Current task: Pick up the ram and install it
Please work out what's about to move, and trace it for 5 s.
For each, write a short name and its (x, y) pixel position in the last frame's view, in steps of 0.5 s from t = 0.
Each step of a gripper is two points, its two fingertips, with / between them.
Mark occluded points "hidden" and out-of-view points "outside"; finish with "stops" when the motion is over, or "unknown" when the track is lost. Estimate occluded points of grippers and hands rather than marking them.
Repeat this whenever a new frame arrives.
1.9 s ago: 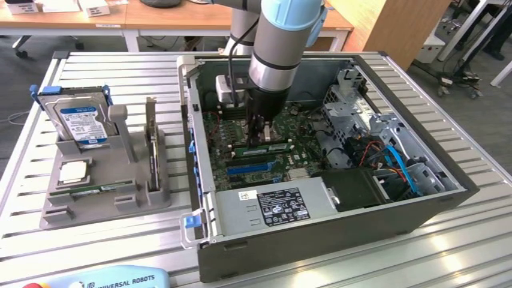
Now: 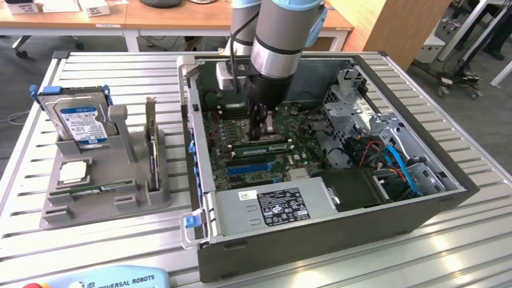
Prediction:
black robot gripper: (254, 140)/(254, 138) (256, 140)/(256, 137) (258, 139)/(258, 137) (259, 139)/(259, 136) (262, 138)/(262, 136) (266, 138)/(266, 135) (270, 137)/(270, 135) stops

